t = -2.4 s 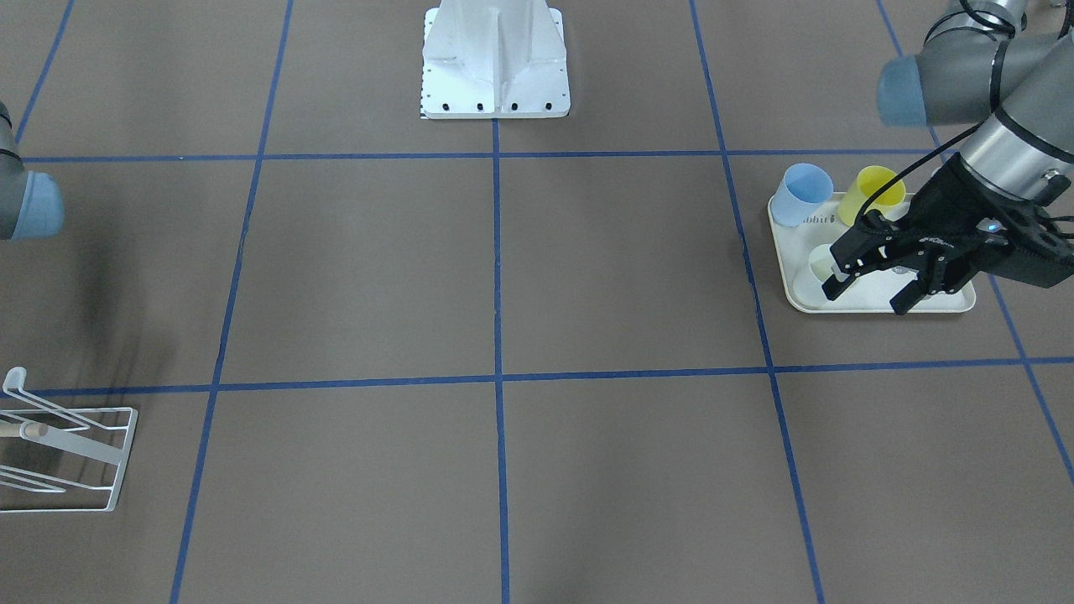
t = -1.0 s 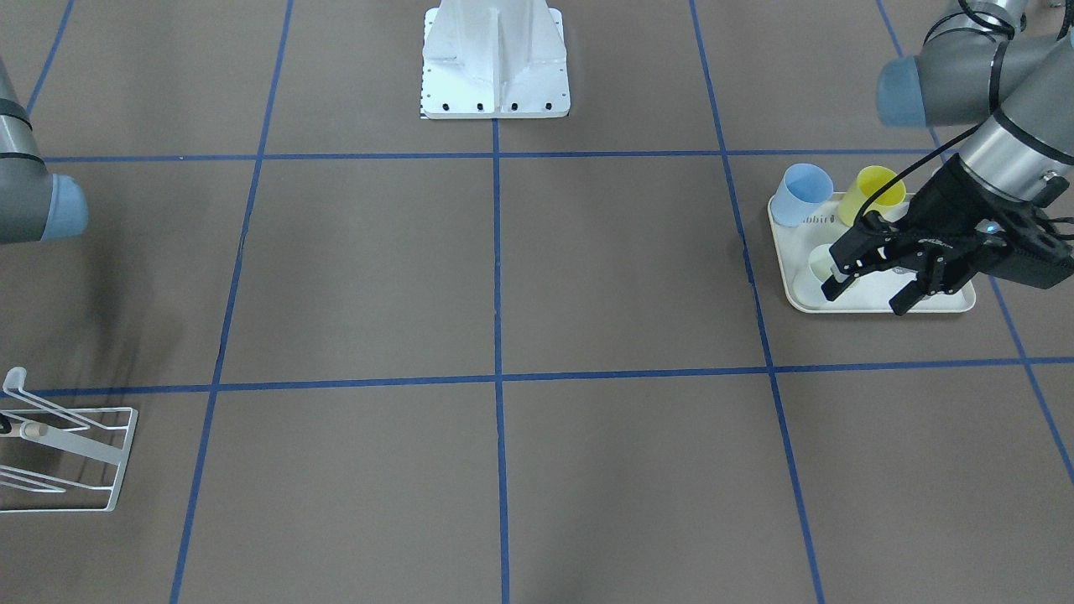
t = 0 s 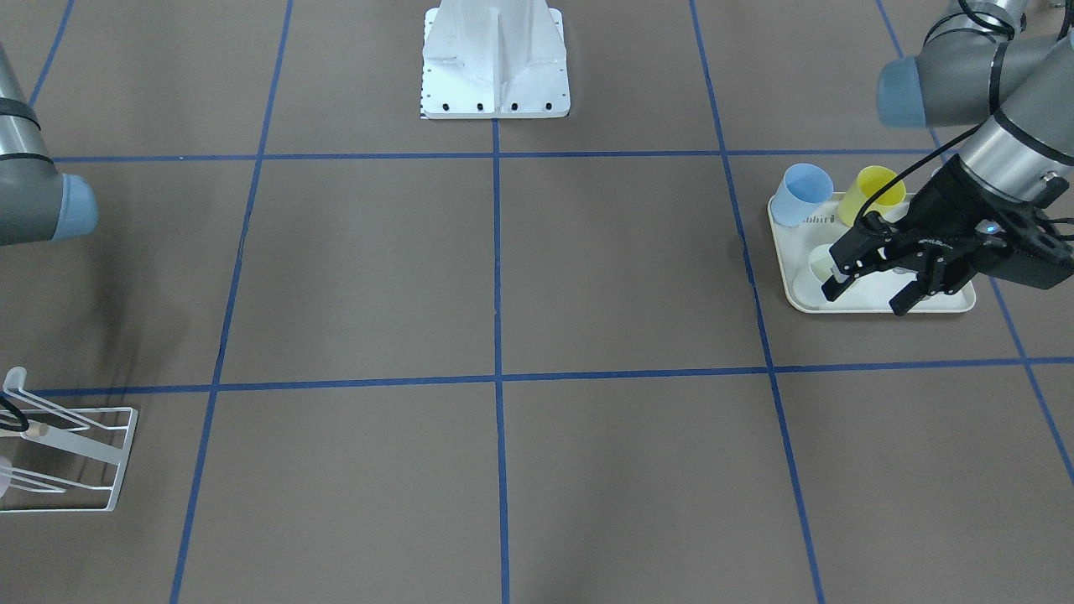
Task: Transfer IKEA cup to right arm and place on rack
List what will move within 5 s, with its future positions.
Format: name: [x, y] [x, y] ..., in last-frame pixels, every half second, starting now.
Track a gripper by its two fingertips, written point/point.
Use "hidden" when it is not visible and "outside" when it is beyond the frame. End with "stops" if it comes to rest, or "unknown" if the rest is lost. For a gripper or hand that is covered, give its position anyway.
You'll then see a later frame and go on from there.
robot's left gripper: [891, 310]/[828, 296] [891, 309]/[828, 295] [898, 303]/[835, 287] [962, 283]/[895, 266] [1040, 251]/[972, 234] [1023, 228]/[960, 217] [924, 248]/[867, 244] [890, 273]/[842, 273] [872, 274]/[835, 274] [855, 272]/[840, 272] [853, 268]/[852, 268]
robot's right gripper: outside outside outside outside [35, 387]/outside [196, 323]/[115, 370] [273, 289]/[202, 333] [285, 287]/[216, 330] [288, 287]/[219, 330] [292, 287]/[224, 330] [300, 286]/[234, 329]

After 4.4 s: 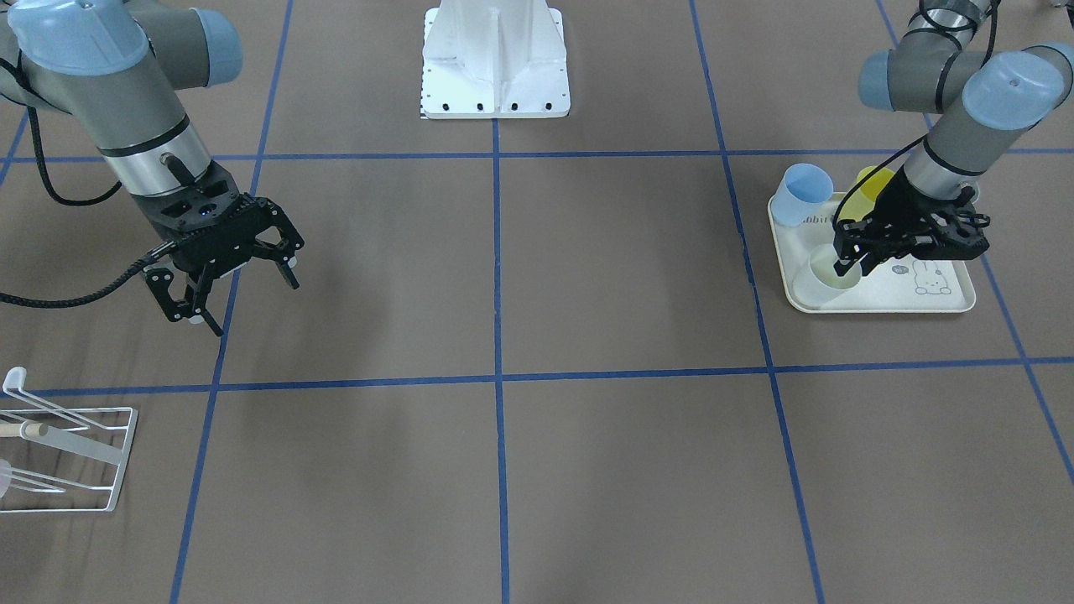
white cup: [827, 275] [829, 275] [831, 275] [798, 269] [725, 255] [651, 241] [610, 235] [590, 233] [580, 234] [570, 235] [564, 238]
robot's left gripper: [864, 272]/[835, 272] [848, 270]/[847, 270] [867, 269]/[865, 269] [800, 275]/[799, 275] [722, 251]/[721, 251] [669, 235]/[668, 235] [642, 230]/[641, 230] [624, 231]/[623, 231] [605, 233]/[604, 233] [600, 233]/[599, 233] [596, 230]/[595, 230]
robot's right gripper: [291, 288]/[222, 330] [297, 287]/[230, 329] [318, 285]/[254, 328] [377, 291]/[322, 340] [468, 294]/[421, 348] [541, 250]/[502, 303] [571, 226]/[534, 279] [575, 221]/[540, 272] [573, 223]/[539, 271] stops

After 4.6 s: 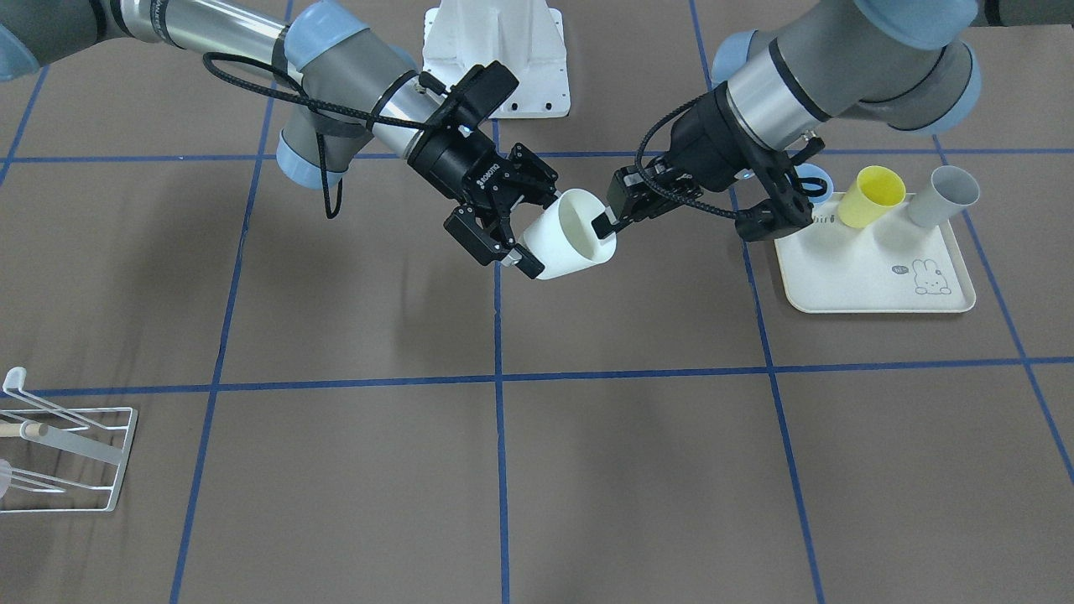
white cup: [567, 235] [563, 239] [560, 242] [556, 246] [489, 305] [348, 357] [188, 407] [28, 456] hidden hidden hidden
robot's left gripper: [599, 232]/[597, 232] [596, 230]/[594, 230] [603, 229]/[585, 228] [649, 233]/[598, 229] [725, 268]/[674, 261] [768, 277]/[718, 270] stops
robot's right gripper: [571, 226]/[540, 271] [569, 232]/[541, 272] [567, 240]/[543, 273] [558, 250]/[533, 282] [489, 313]/[458, 345] [339, 377]/[301, 409] [150, 433]/[119, 463] outside outside outside outside

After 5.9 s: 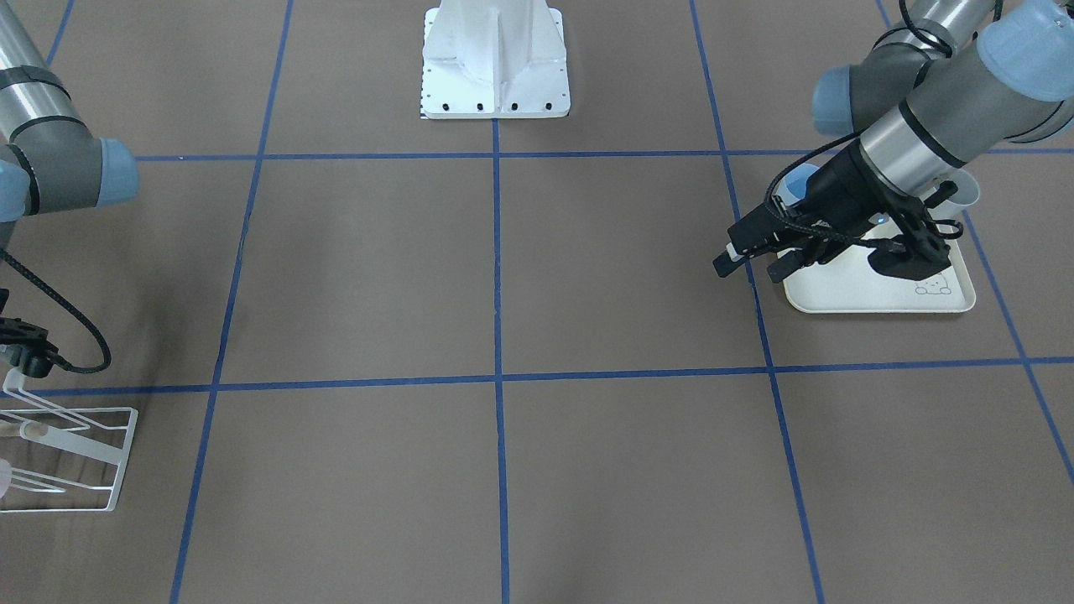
robot's left gripper: [769, 278]/[719, 271] [769, 278]/[720, 271] [769, 279]/[719, 273] [769, 279]/[719, 273] [770, 279]/[720, 272] [804, 276]/[755, 267] [893, 263]/[841, 248] [982, 229]/[924, 217] [1020, 186]/[960, 176] [1028, 176]/[972, 167] [1017, 190]/[966, 184]
robot's right gripper: outside outside outside outside outside outside [32, 432]/outside [147, 379]/[57, 410] [252, 285]/[187, 329] [271, 249]/[206, 291] [269, 248]/[204, 290]

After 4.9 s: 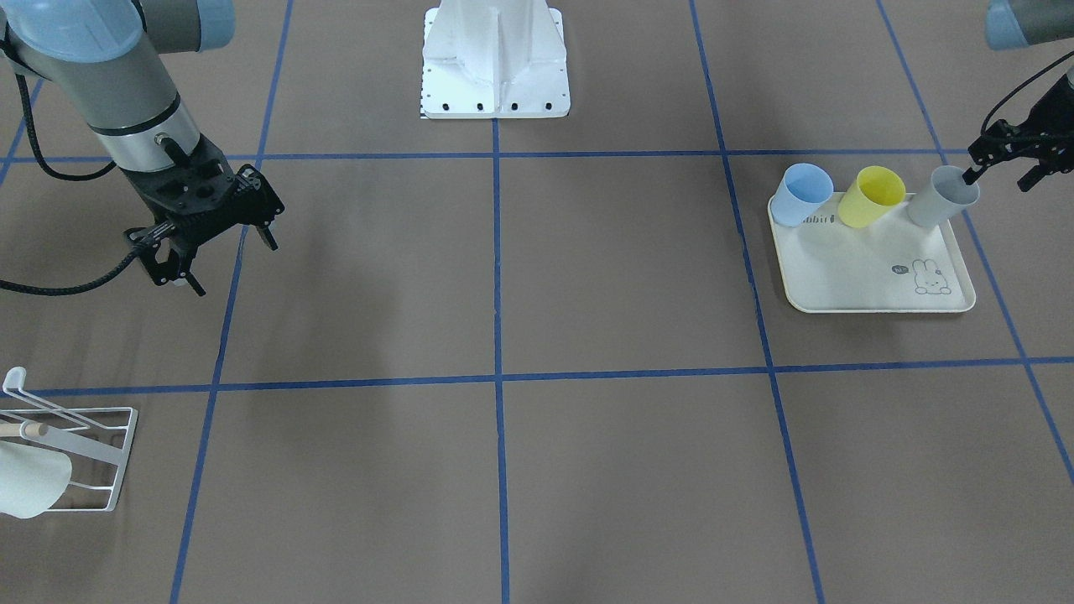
grey cup: [941, 196] [941, 196] [941, 196] [938, 200] [934, 205] [935, 215] [938, 227] [941, 238] [870, 231] [765, 216] [670, 202]
robot's left gripper: [1019, 188]/[967, 181] [1009, 197]/[965, 192] [991, 199]/[964, 195] [973, 197]/[967, 196] [967, 201]/[966, 201] [969, 202]/[968, 202] [1012, 229]/[1011, 229] [995, 235]/[994, 234] [918, 226]/[917, 226] [765, 204]/[764, 204] [706, 193]/[704, 194]
robot's right gripper: [269, 248]/[204, 290] [269, 250]/[204, 291] [270, 250]/[204, 291] [270, 250]/[205, 292] [273, 250]/[208, 292] [286, 248]/[222, 291] [316, 268]/[255, 315] [377, 269]/[324, 321] [435, 250]/[392, 306] [495, 222]/[457, 273] [549, 201]/[514, 248]

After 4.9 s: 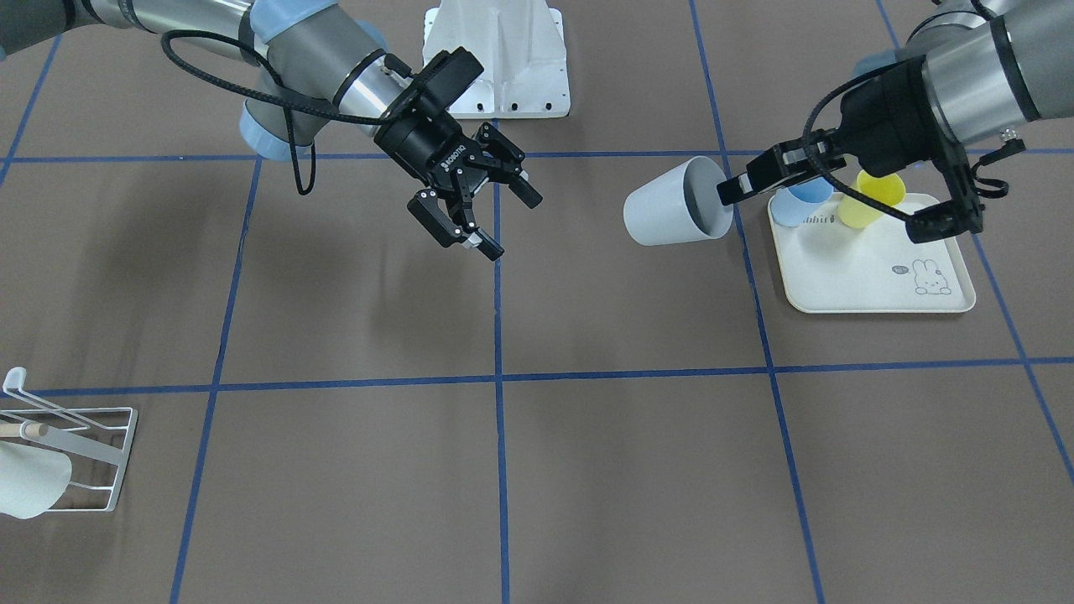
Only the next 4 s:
grey cup: [676, 203] [635, 194] [599, 187] [581, 184] [575, 183] [572, 180] [568, 182] [563, 186] [559, 190]
robot's left gripper: [712, 195]/[711, 195] [663, 187]/[661, 187] [635, 184]/[633, 184] [624, 183]/[623, 183] [619, 180]/[617, 180] [615, 178]/[614, 178] [607, 181]/[605, 181] [604, 180]/[603, 180] [614, 177]/[588, 175]
robot's right gripper: [544, 203]/[509, 251] [566, 190]/[531, 237] [572, 185]/[536, 232] [573, 183]/[538, 230] [575, 181]/[540, 228] [577, 180]/[545, 223] [578, 178]/[547, 222] [575, 187]/[548, 223] [570, 192]/[543, 227]

